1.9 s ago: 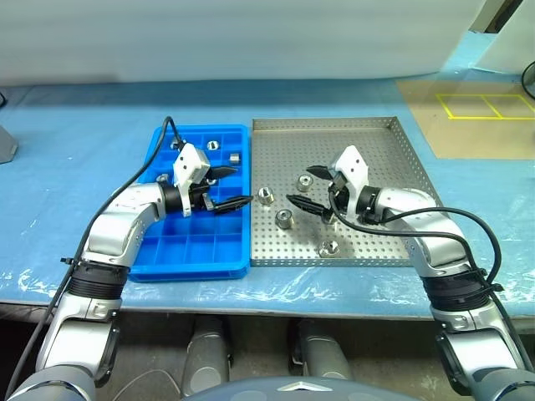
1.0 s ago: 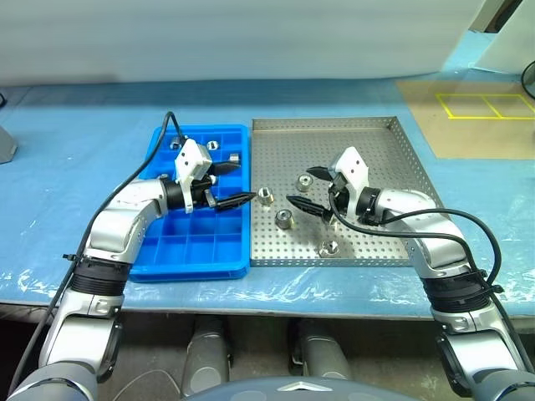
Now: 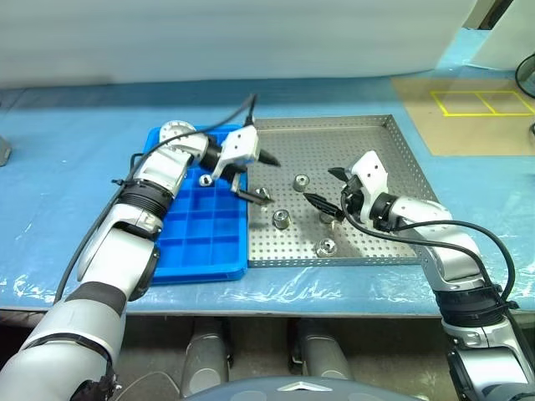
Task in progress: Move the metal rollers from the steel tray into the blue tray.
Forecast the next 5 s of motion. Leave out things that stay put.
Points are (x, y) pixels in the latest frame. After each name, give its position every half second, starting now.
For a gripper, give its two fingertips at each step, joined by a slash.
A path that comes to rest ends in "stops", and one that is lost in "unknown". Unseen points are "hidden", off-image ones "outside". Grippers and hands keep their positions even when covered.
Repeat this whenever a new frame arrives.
metal roller: (282, 219) (279, 218) (277, 219) (276, 219) (277, 216) (250, 184) (166, 189) (153, 207) (170, 211) (171, 216) hidden
metal roller: (326, 247) (324, 246) (323, 246) (322, 246) (320, 246) (324, 247) (340, 255) (349, 257) (344, 256) (343, 255) (331, 250)
metal roller: (327, 215) (324, 214) (323, 214) (321, 213) (319, 213) (324, 214) (344, 221) hidden (349, 222) (349, 222) (333, 217)
metal roller: (262, 196) (261, 196) hidden hidden hidden (262, 196) (277, 199) hidden hidden (283, 198) (268, 197)
left gripper: (281, 165)/(274, 201) (301, 200)/(283, 233) (294, 207)/(279, 233) (288, 214)/(276, 233) (285, 213)/(277, 230) (255, 177)/(256, 195) (166, 180)/(178, 192) (155, 200)/(167, 211) (169, 201)/(185, 212) (195, 141)/(213, 164) (244, 145)/(249, 168)
right gripper: (328, 170)/(303, 194) (344, 178)/(315, 200) (346, 180)/(317, 201) (349, 181)/(319, 202) (343, 176)/(314, 198) (304, 160)/(283, 187) (237, 159)/(228, 195) (230, 168)/(223, 205) (237, 172)/(229, 208) (261, 159)/(249, 192) (297, 163)/(277, 191)

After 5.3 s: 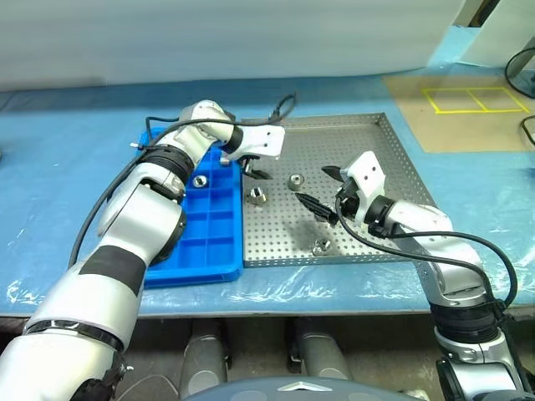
metal roller: hidden hidden hidden (138, 237) (134, 241) (132, 245) (123, 251) (121, 252) (148, 234) (160, 225) (167, 221)
metal roller: (322, 246) (322, 245) (320, 245) (316, 243) (315, 244) (316, 246) (317, 232) (281, 208) (232, 177) (215, 177) (206, 184)
metal roller: (322, 213) (322, 212) (320, 211) (316, 210) (314, 210) hidden hidden (304, 210) (327, 216) (338, 219) (345, 222)
metal roller: (257, 196) (257, 196) (255, 196) hidden hidden hidden hidden hidden (267, 200) (272, 200) (278, 200)
metal roller: (295, 181) (295, 181) (293, 181) (288, 180) (285, 181) (283, 184) (274, 184) (273, 184) (299, 186) hidden hidden
metal roller: hidden hidden hidden (351, 207) (349, 207) (347, 208) (338, 205) (336, 205) (363, 215) hidden hidden
left gripper: (277, 156)/(272, 178) (313, 188)/(298, 215) (298, 199)/(283, 226) (314, 227)/(297, 253) (323, 231)/(306, 256) (327, 238)/(314, 258) (327, 227)/(324, 246) (292, 203)/(292, 222) (242, 168)/(245, 187) (222, 168)/(227, 184) (209, 177)/(217, 190)
right gripper: (321, 168)/(295, 193) (336, 178)/(307, 201) (339, 180)/(309, 202) (347, 186)/(316, 207) (354, 192)/(322, 213) (357, 197)/(326, 218) (355, 195)/(323, 217) (345, 180)/(317, 204) (289, 180)/(277, 215) (265, 179)/(258, 216) (252, 176)/(246, 214)

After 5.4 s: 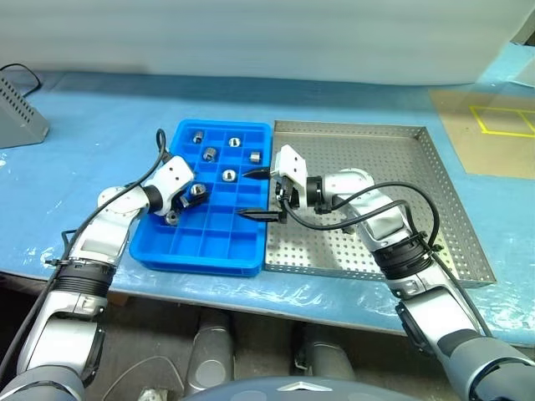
metal roller: (172, 217) (172, 217) hidden (142, 235) (139, 238) (138, 238) (137, 239) hidden (162, 223) (178, 215) (177, 216)
metal roller: (198, 190) (201, 191) hidden (170, 204) (166, 206) (166, 206) (166, 206) hidden hidden (207, 190) (206, 190)
metal roller: (351, 224) (351, 224) (335, 218) (323, 214) (320, 212) (320, 211) (309, 204) (264, 183) (209, 194) (176, 232) (187, 237)
metal roller: (283, 200) (283, 200) (267, 200) hidden hidden hidden hidden (258, 200) (270, 199) hidden hidden
metal roller: hidden hidden (306, 185) hidden hidden (289, 183) (289, 183) (292, 184) hidden hidden hidden
metal roller: hidden (385, 227) (369, 217) (357, 212) (353, 210) (352, 210) (352, 209) (358, 212) (371, 219) hidden hidden
left gripper: (199, 184)/(209, 195) (218, 139)/(234, 169) (305, 152)/(311, 184) (328, 186)/(332, 214) (328, 206)/(331, 229) (326, 207)/(325, 227) (314, 198)/(316, 216) (270, 174)/(272, 196) (214, 184)/(219, 206) (178, 221)/(185, 244) (187, 220)/(196, 244)
right gripper: (242, 175)/(236, 212) (278, 153)/(267, 187) (348, 149)/(322, 176) (374, 159)/(343, 184) (383, 167)/(350, 190) (381, 165)/(347, 189) (369, 164)/(339, 189) (321, 163)/(302, 197) (257, 175)/(252, 214) (231, 193)/(236, 234) (235, 196)/(239, 235)

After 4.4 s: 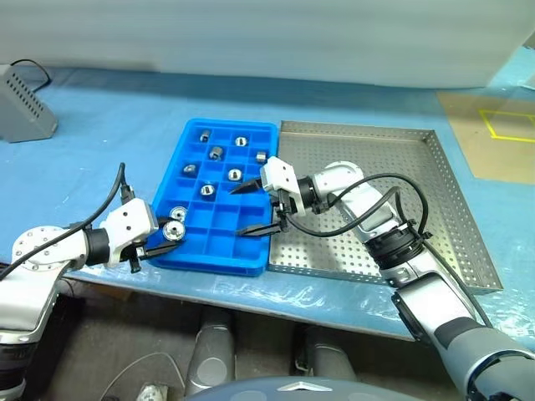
metal roller: (178, 215) (177, 216) (177, 216) hidden hidden hidden hidden (167, 220) (168, 219) stops
metal roller: (174, 231) (186, 236) (195, 241) (190, 242) stops
metal roller: hidden hidden hidden (281, 199) (282, 198) (282, 197) (284, 194) (273, 180) (226, 194) (217, 211) (217, 221)
left gripper: (176, 220)/(182, 243) (186, 226)/(194, 247) (191, 195)/(202, 229) (233, 194)/(244, 226) (232, 185)/(243, 213) (229, 189)/(242, 217) (231, 190)/(243, 218) (201, 169)/(216, 195) (175, 183)/(192, 208) (171, 196)/(190, 220) (191, 191)/(207, 216)
right gripper: (230, 192)/(236, 233) (233, 198)/(238, 237) (242, 188)/(244, 227) (281, 168)/(267, 197) (283, 185)/(271, 212) (285, 190)/(274, 208) (287, 187)/(277, 201) (275, 174)/(266, 190) (228, 186)/(221, 207) (217, 194)/(211, 218) (233, 188)/(225, 215)

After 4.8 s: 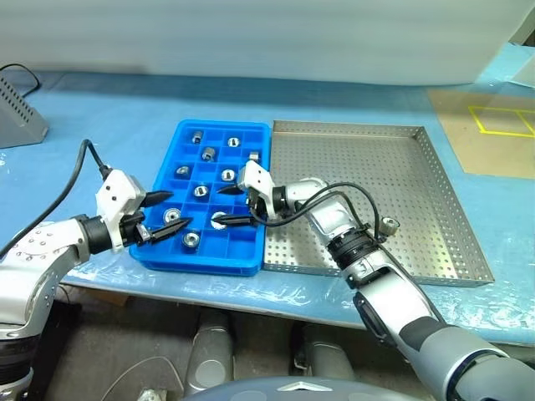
metal roller: (171, 217) hidden hidden hidden hidden (151, 226) (159, 222) (170, 218) hidden hidden hidden
metal roller: (201, 191) hidden hidden hidden hidden hidden (189, 195) (199, 191) (200, 191) hidden hidden
metal roller: (191, 240) (183, 243) (175, 247) (173, 248) (174, 247) (172, 248) (181, 245) (189, 241) (190, 240) hidden hidden
metal roller: (220, 221) (212, 221) (205, 222) (203, 222) (205, 221) (203, 222) (211, 221) (220, 218) (221, 217) (206, 222) (197, 226)
metal roller: hidden hidden (297, 184) (298, 184) (298, 184) (296, 181) (241, 171) (244, 183) (248, 198) hidden hidden
metal roller: (388, 226) (376, 222) (365, 217) (361, 215) hidden hidden hidden (387, 226) hidden hidden (357, 212)
left gripper: (174, 194)/(192, 219) (216, 187)/(230, 213) (257, 179)/(267, 206) (262, 180)/(272, 206) (255, 178)/(266, 204) (245, 174)/(256, 199) (206, 170)/(222, 195) (201, 180)/(220, 204) (209, 176)/(227, 200) (259, 178)/(271, 204) (287, 181)/(295, 207)
right gripper: (217, 191)/(211, 220) (257, 183)/(245, 207) (297, 175)/(280, 194) (312, 170)/(294, 185) (301, 174)/(283, 187) (295, 175)/(282, 185) (234, 162)/(227, 181) (241, 175)/(234, 192) (248, 164)/(239, 189) (319, 172)/(302, 193) (363, 181)/(342, 198)

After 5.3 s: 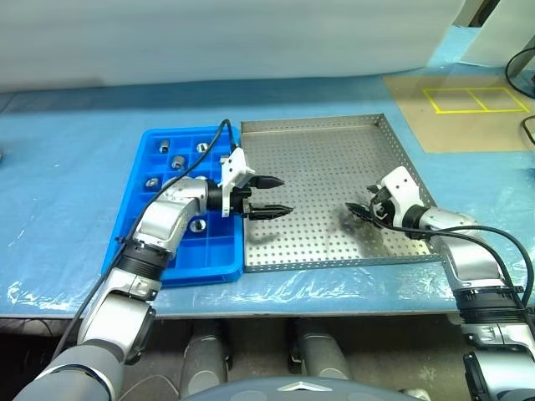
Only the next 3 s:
metal roller: hidden hidden hidden hidden (198, 192) (208, 190) (213, 188)
metal roller: hidden (171, 251) (170, 251) (175, 249) (189, 241) (197, 238) (201, 236)
metal roller: (198, 226) (201, 225) (200, 225) (205, 223) (220, 218) (228, 216) (232, 216)
metal roller: hidden hidden hidden hidden (246, 200) (255, 199) (260, 199)
metal roller: (358, 212) (358, 211) (347, 200) (304, 192) (252, 206) (248, 233) (252, 244)
left gripper: (284, 183)/(293, 209) (279, 183)/(288, 209) (267, 176)/(278, 201) (237, 174)/(251, 200) (204, 194)/(221, 220) (197, 209)/(217, 234) (205, 200)/(223, 225)
right gripper: (367, 187)/(345, 203) (363, 198)/(343, 213) (348, 192)/(335, 203) (302, 184)/(293, 197) (250, 196)/(244, 216) (245, 217)/(242, 239) (248, 216)/(249, 241)

